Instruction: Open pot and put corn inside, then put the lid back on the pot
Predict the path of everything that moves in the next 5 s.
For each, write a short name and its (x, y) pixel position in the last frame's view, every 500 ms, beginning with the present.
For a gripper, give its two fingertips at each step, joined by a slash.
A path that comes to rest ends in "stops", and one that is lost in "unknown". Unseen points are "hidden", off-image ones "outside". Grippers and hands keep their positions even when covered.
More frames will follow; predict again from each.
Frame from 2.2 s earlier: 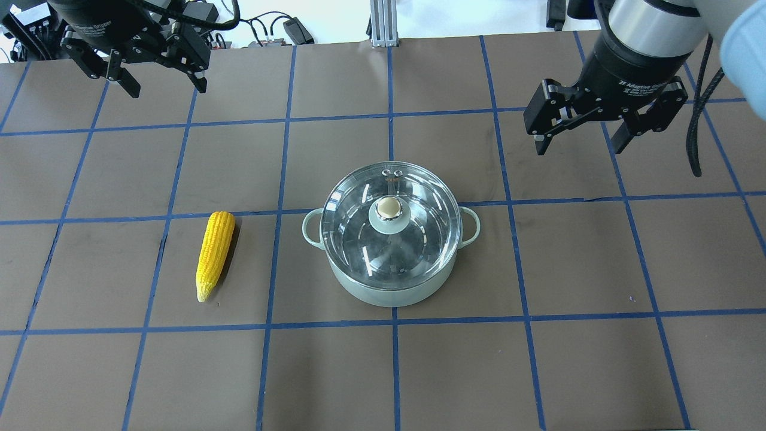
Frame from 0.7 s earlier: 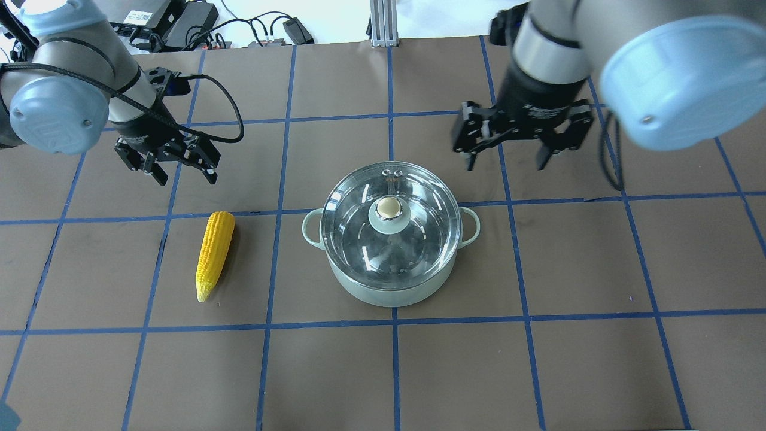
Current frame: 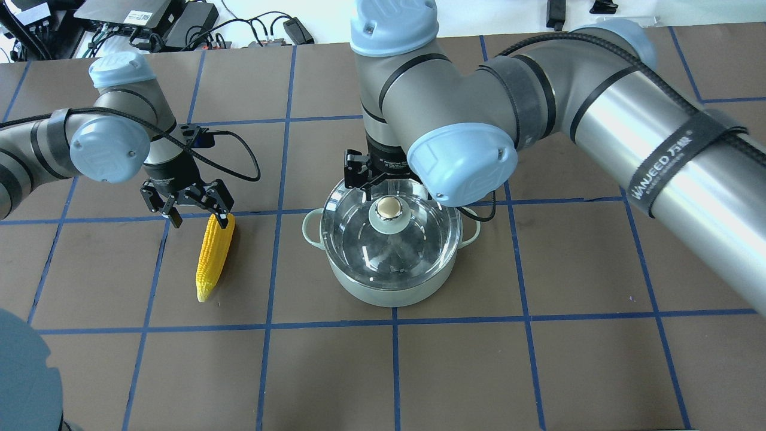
yellow corn cob: (214, 254) (214, 254) (212, 255) (207, 251) (186, 218) (191, 189) (214, 169) (244, 159) (302, 183) (359, 206) (374, 214)
glass lid with knob: (390, 225) (390, 225) (390, 225) (390, 225) (387, 227) (396, 220) (412, 208) (437, 195) (491, 182) (544, 168) (554, 166)
robot's left gripper: (181, 224)/(224, 224) (190, 251)/(232, 252) (195, 256)/(235, 256) (205, 251)/(225, 249) (180, 221)/(203, 218) (150, 170)/(169, 168) (163, 148)/(183, 146) (241, 145)/(261, 143) (297, 165)/(318, 164) (358, 193)/(378, 193) (369, 203)/(388, 202)
robot's right gripper: (374, 195)/(431, 194) (370, 202)/(421, 203) (370, 205)/(418, 206) (370, 208)/(417, 209) (372, 212)/(404, 214) (373, 214)/(401, 215) (389, 190)/(420, 192) (419, 176)/(452, 177) (530, 146)/(565, 144) (542, 147)/(578, 146) (542, 149)/(578, 147)

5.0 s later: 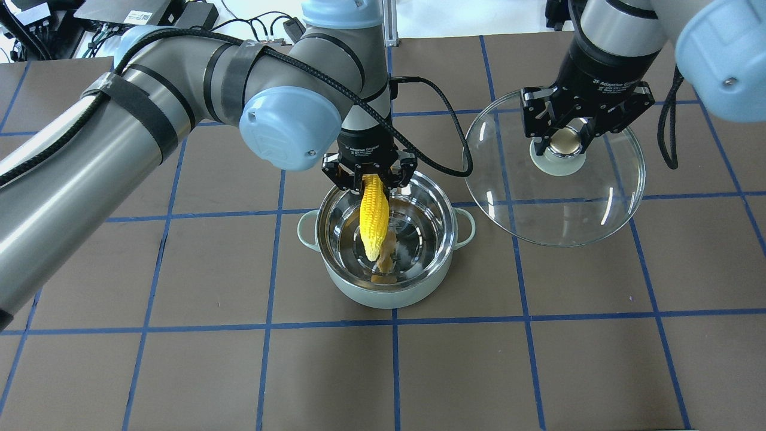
yellow corn cob: (373, 213) (378, 222) (379, 223) (382, 228) (386, 233) stops
glass lid with knob: (554, 166) (554, 166) (554, 167) (548, 171) (543, 174) (465, 193) (395, 210) (393, 216) (391, 220) (389, 224) (386, 225)
robot's left gripper: (368, 202)/(388, 201) (371, 209)/(390, 209) (364, 206)/(396, 205) (348, 193)/(399, 195) (267, 140)/(318, 140) (165, 107)/(222, 102) (145, 99)/(206, 93) (141, 94)/(204, 88) (137, 97)/(201, 91) (135, 96)/(199, 91) (131, 94)/(196, 88)
robot's right gripper: (542, 149)/(578, 147) (542, 149)/(578, 147) (542, 149)/(578, 148) (542, 151)/(578, 149) (535, 155)/(571, 153) (451, 177)/(484, 176) (384, 194)/(414, 192) (381, 203)/(410, 201) (379, 208)/(408, 207) (378, 215)/(406, 213) (370, 218)/(398, 216)

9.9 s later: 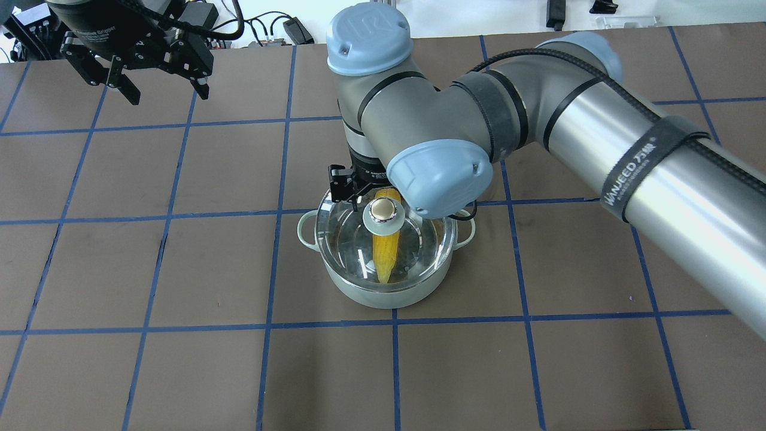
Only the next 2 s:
robot's right gripper: (360, 209)/(413, 201) (392, 167)/(454, 163) (507, 116)/(575, 112) (535, 118)/(603, 115) (531, 120)/(598, 116)

